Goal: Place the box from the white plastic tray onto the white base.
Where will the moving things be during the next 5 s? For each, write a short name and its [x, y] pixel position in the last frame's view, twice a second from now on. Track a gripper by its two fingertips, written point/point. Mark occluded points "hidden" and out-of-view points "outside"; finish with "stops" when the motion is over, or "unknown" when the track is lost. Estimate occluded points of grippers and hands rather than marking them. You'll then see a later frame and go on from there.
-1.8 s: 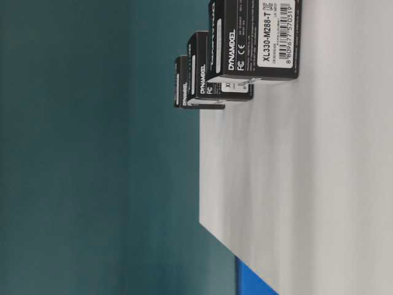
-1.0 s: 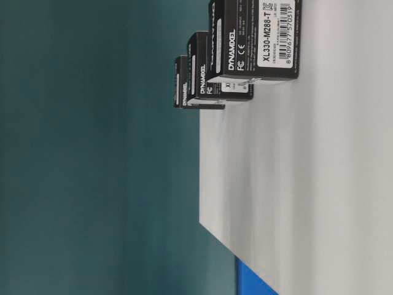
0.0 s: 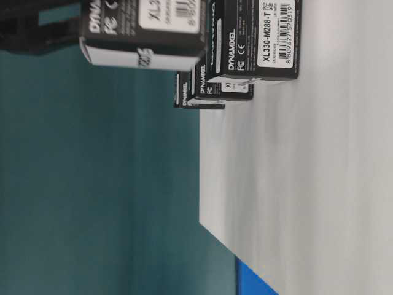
black and white Dynamixel box: [145, 26] [219, 19] [289, 19] [320, 20] [322, 19] [325, 17] [324, 17] stops
black robot gripper: [114, 28]/[114, 0] [185, 16]/[185, 0] [245, 14]/[245, 0] [270, 14]/[270, 0] [274, 13]/[274, 0] [278, 11]/[278, 0] [246, 8]/[244, 0] [203, 4]/[199, 0] [161, 0]/[154, 0] outside outside

